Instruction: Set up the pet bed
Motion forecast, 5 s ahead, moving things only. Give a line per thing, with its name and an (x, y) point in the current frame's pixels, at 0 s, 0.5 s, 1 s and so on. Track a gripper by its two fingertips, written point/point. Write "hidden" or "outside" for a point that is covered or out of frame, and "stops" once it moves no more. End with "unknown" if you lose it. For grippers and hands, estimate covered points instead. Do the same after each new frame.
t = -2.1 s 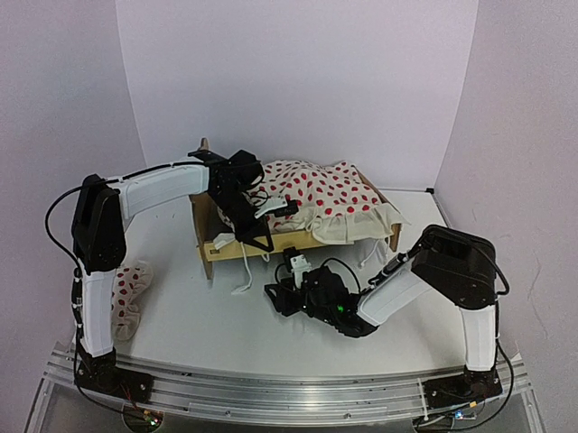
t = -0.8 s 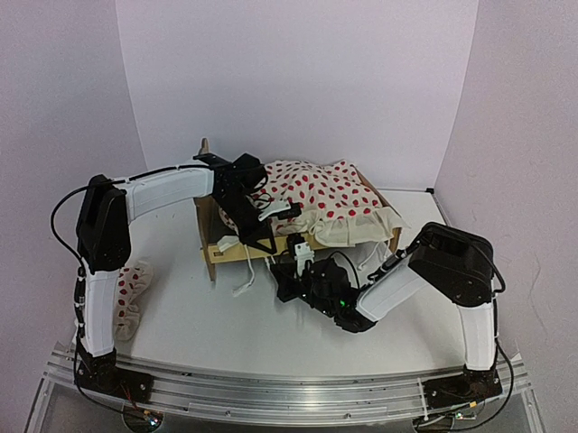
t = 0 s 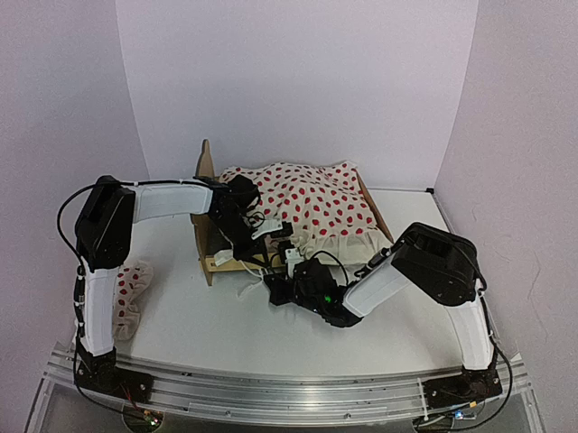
strawberry-print cushion with ruffle: (305, 211) (305, 211) (305, 211) (305, 212) (301, 213) (296, 214) stops
white tie cord: (252, 278) (250, 278) (248, 280) (246, 283) (242, 281) (237, 279) (236, 278) (232, 277) (231, 275) stops
robot's left gripper: (267, 263)/(267, 265) (262, 243)/(263, 257) (250, 227)/(248, 242) (241, 244)/(241, 258) (236, 232)/(236, 232) (206, 241)/(205, 244) (222, 232)/(215, 259) (223, 288)/(224, 312) (236, 292)/(237, 293) (221, 272)/(221, 273) (218, 270)/(218, 271)
robot's right gripper: (266, 279)/(266, 279) (270, 292)/(270, 292) (270, 303)/(271, 303) (262, 304)/(262, 304) (258, 296)/(258, 296) (251, 295)/(251, 295) (244, 291)/(244, 291) (241, 285)/(242, 285) (239, 280)/(239, 280) (243, 296)/(251, 291) (224, 307)/(231, 294)

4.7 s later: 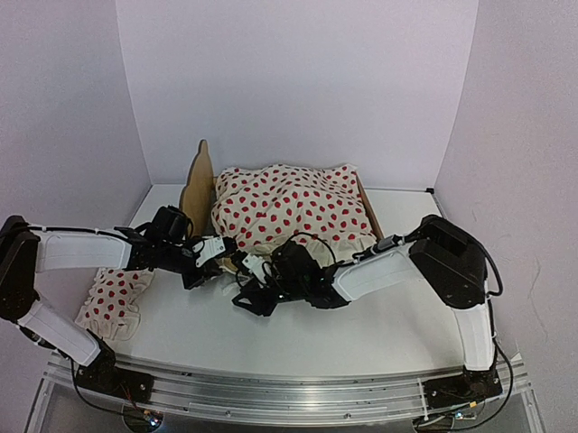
white tie cord: (229, 275) (226, 271) (223, 267) (219, 263) (219, 262) (219, 268) stops
robot's left gripper: (219, 271)/(219, 272) (216, 268)/(217, 268) (209, 261)/(209, 262) (217, 255)/(217, 256) (219, 254)/(219, 255) (216, 265)/(216, 265) (205, 278)/(207, 294) (205, 265)/(214, 278) (202, 267)/(212, 269) (208, 263)/(219, 262) (208, 267)/(218, 266)
robot's right gripper: (235, 302)/(242, 293) (223, 305)/(231, 290) (216, 297)/(224, 281) (218, 294)/(225, 279) (219, 290)/(226, 276) (232, 305)/(237, 297) (234, 303)/(244, 294) (237, 297)/(246, 291) (231, 293)/(243, 285) (238, 294)/(239, 294) (234, 290)/(234, 290)

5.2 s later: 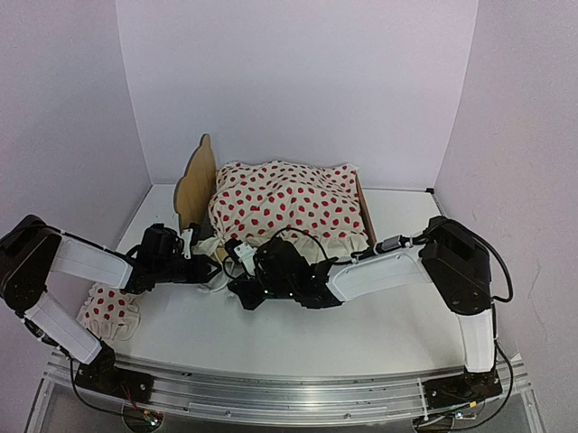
robot's left gripper: (209, 268)/(220, 267) (216, 270)/(224, 272) (222, 263)/(229, 276) (231, 259)/(234, 266) (231, 257)/(231, 258) (227, 256)/(227, 256) (227, 253)/(227, 253) (212, 254)/(225, 255) (204, 265)/(216, 264) (211, 263)/(223, 260) (216, 257)/(217, 257)
robot's right gripper: (231, 286)/(231, 286) (233, 263)/(233, 263) (231, 260)/(231, 260) (229, 256)/(229, 256) (231, 251)/(242, 248) (231, 264)/(236, 259) (228, 263)/(229, 262) (232, 260)/(232, 260) stops

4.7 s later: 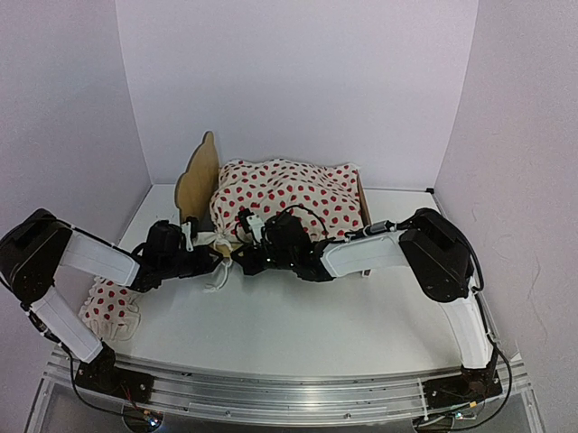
white tie cord: (221, 263) (218, 264) (215, 264) (213, 264) (217, 260) (219, 260) (219, 259) (217, 255) (215, 250) (212, 257) (211, 255)
robot's left gripper: (211, 259)/(221, 256) (216, 259)/(216, 259) (212, 260)/(213, 260) (218, 265)/(218, 265) (206, 261)/(213, 261) (209, 261)/(220, 259) (215, 263)/(222, 260) (219, 252)/(219, 252) (212, 250)/(213, 250) (209, 260)/(209, 260) (213, 264)/(213, 265)
robot's right gripper: (233, 257)/(233, 257) (230, 253)/(230, 253) (225, 259)/(225, 259) (217, 260)/(217, 260) (234, 269)/(234, 269) (232, 260)/(232, 260) (229, 260)/(229, 260) (226, 248)/(226, 248) (216, 242)/(216, 242) (217, 271)/(217, 271) (212, 252)/(212, 252)

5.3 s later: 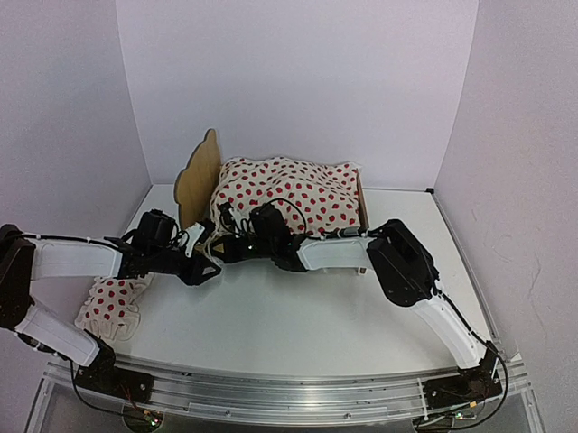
robot's left gripper: (210, 264)/(218, 270) (198, 269)/(198, 295) (170, 243)/(174, 259) (184, 250)/(185, 260) (197, 245)/(197, 259) (204, 244)/(203, 257) (205, 254)/(205, 255) (204, 253)/(204, 253) (203, 252)/(203, 253) (176, 233)/(176, 233) (155, 226)/(156, 226)
robot's right gripper: (209, 250)/(209, 250) (207, 248)/(207, 248) (206, 248)/(206, 248) (205, 255)/(205, 255) (207, 261)/(207, 261) (206, 262)/(206, 262) (206, 263)/(206, 263) (208, 279)/(219, 275) (207, 280)/(208, 280) (247, 275)/(247, 275) (254, 273)/(254, 273)

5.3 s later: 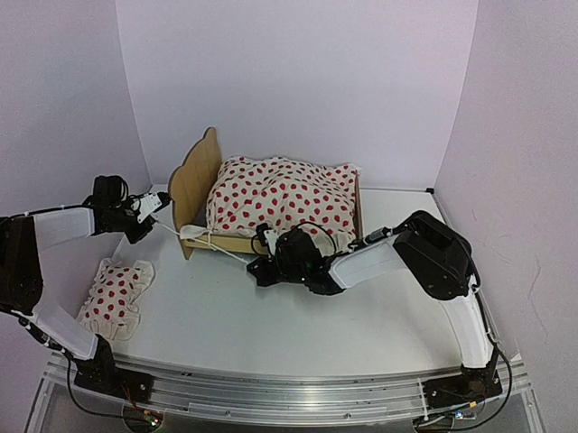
white tie cord: (204, 242) (205, 248) (205, 255) stops
robot's left gripper: (151, 221)/(151, 221) (155, 229)/(157, 235) (170, 233)/(174, 258) (245, 217)/(248, 232) (254, 224)/(255, 236) (248, 227)/(248, 227) (222, 191)/(223, 191) (216, 222)/(217, 235) (221, 226)/(223, 238) (223, 223)/(223, 224) (206, 206)/(206, 207)
robot's right gripper: (251, 268)/(251, 268) (250, 280)/(259, 277) (260, 253)/(275, 250) (300, 226)/(321, 227) (305, 239)/(326, 238) (304, 240)/(324, 240) (304, 242)/(324, 241) (314, 240)/(334, 237) (331, 238)/(353, 236) (342, 240)/(361, 238) (352, 243)/(352, 242)

